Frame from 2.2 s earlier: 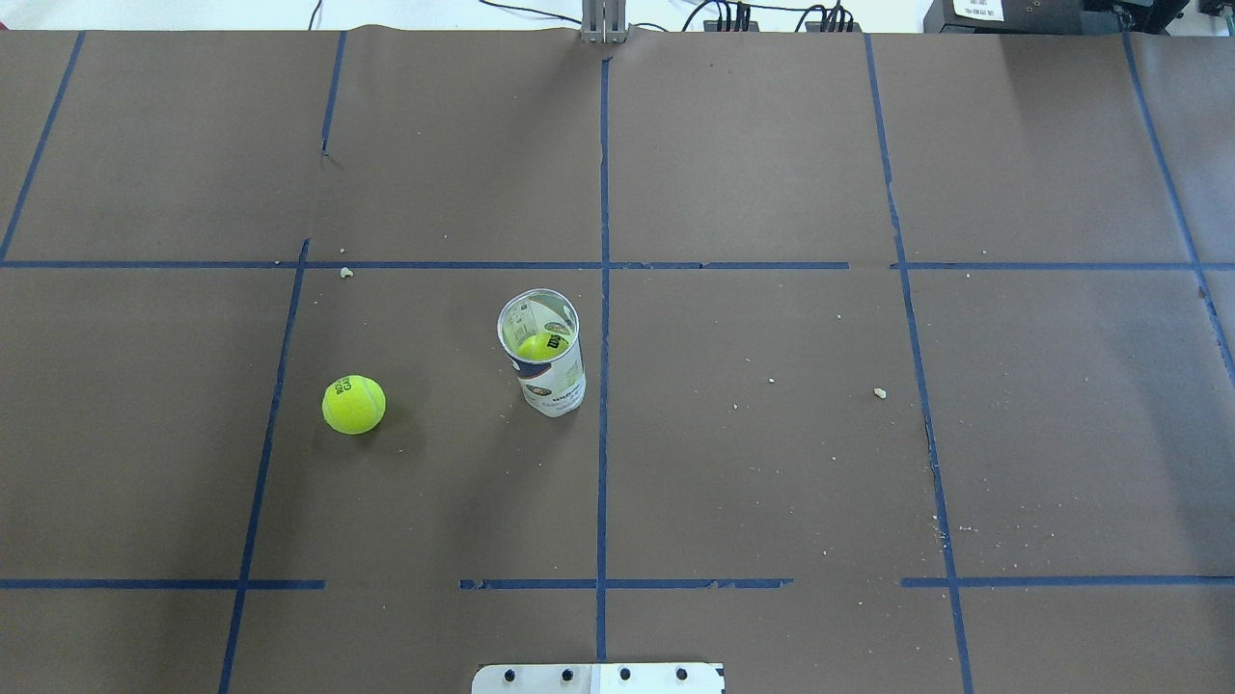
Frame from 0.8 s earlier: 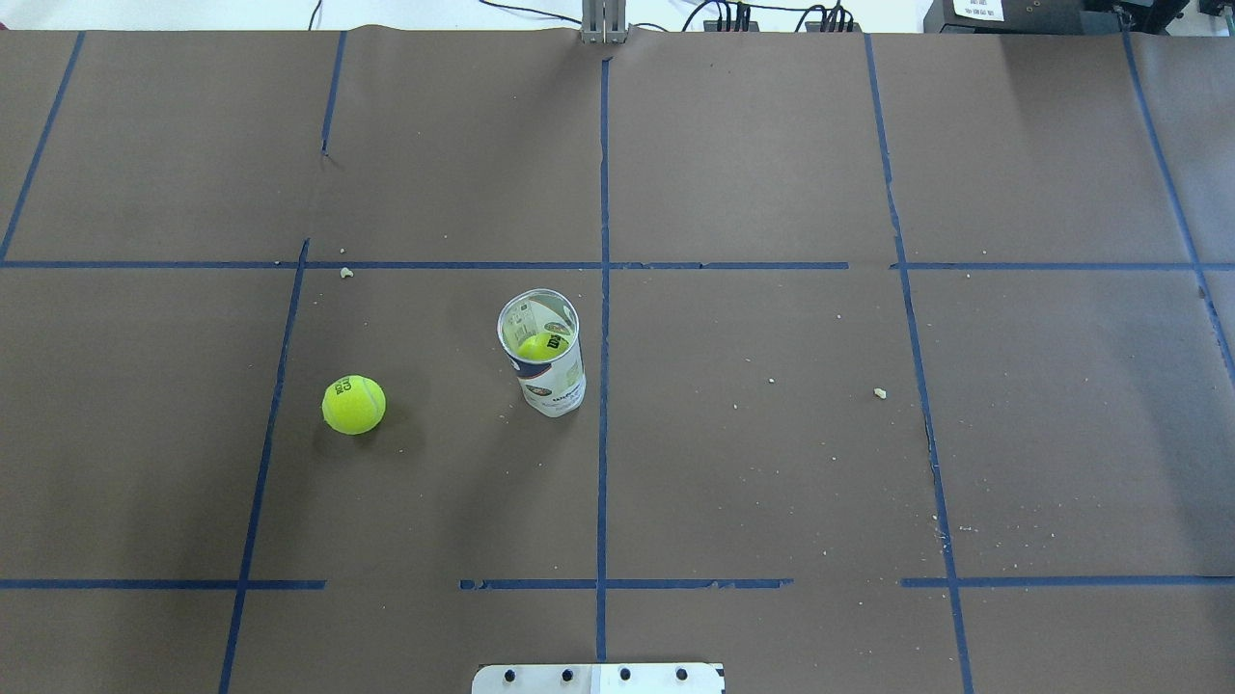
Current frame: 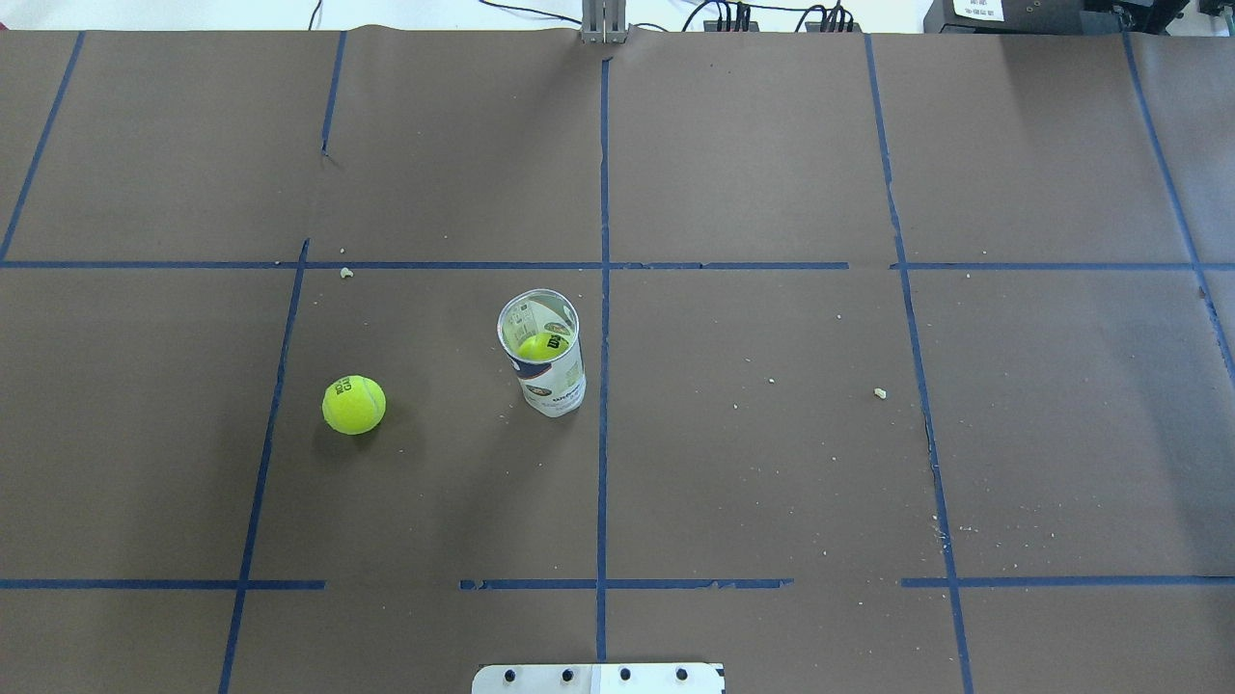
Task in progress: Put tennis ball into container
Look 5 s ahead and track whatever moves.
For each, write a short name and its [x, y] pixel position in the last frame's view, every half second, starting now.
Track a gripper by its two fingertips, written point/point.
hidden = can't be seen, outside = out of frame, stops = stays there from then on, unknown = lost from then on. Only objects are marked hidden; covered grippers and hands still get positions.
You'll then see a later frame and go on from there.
yellow tennis ball: [353, 405] [353, 405] [353, 405] [353, 405] [353, 405] [353, 405] [353, 405] [353, 405] [352, 404] [332, 380] [318, 352]
robot's left gripper: outside [51, 228]/[126, 230] [204, 280]/[278, 273] [280, 335]/[355, 328] [306, 376]/[380, 370] [311, 397]/[384, 390] [320, 407]/[392, 401] [325, 408]/[396, 403] [329, 410]/[392, 405] [323, 398]/[377, 393] [295, 345]/[360, 335]

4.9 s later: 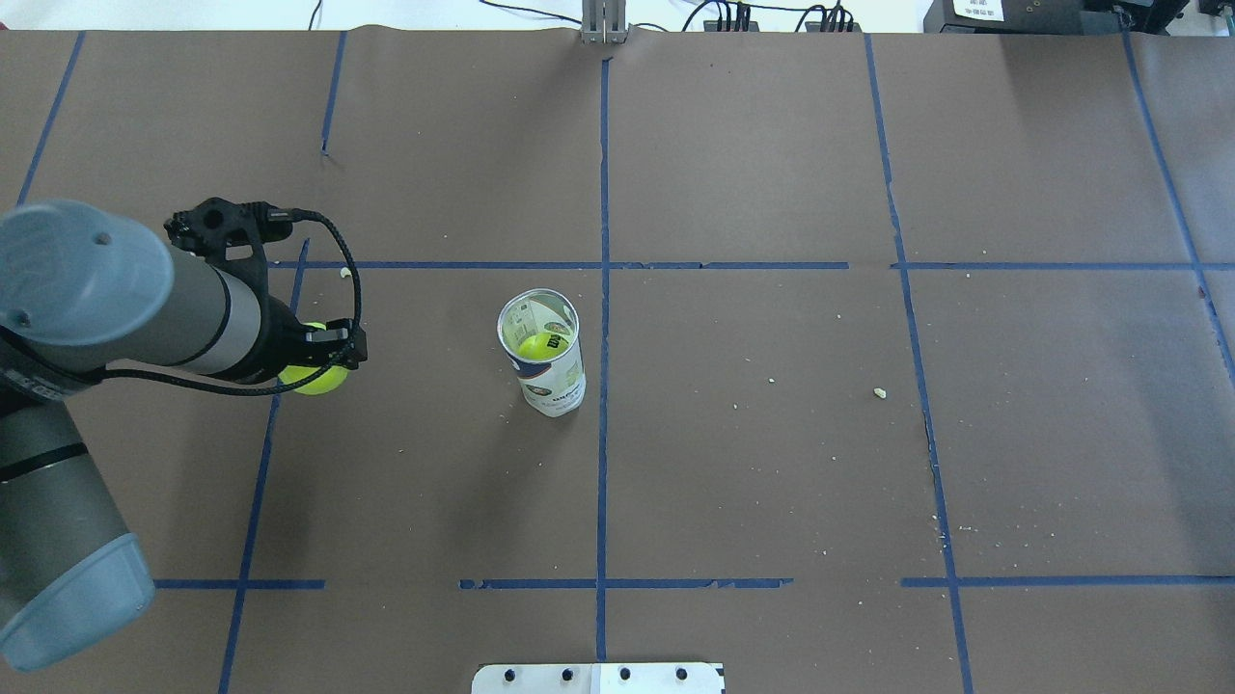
yellow tennis ball: [315, 359] [390, 319] [515, 306] [546, 317] [543, 323] [536, 330] stops
robot's left gripper: [292, 351]/[355, 342] [368, 328]/[436, 313] [494, 323]/[559, 304] [519, 334]/[582, 315] [505, 336]/[568, 318] [498, 335]/[570, 315] [466, 318]/[560, 299] [284, 221]/[378, 225] outside/[51, 182] outside outside

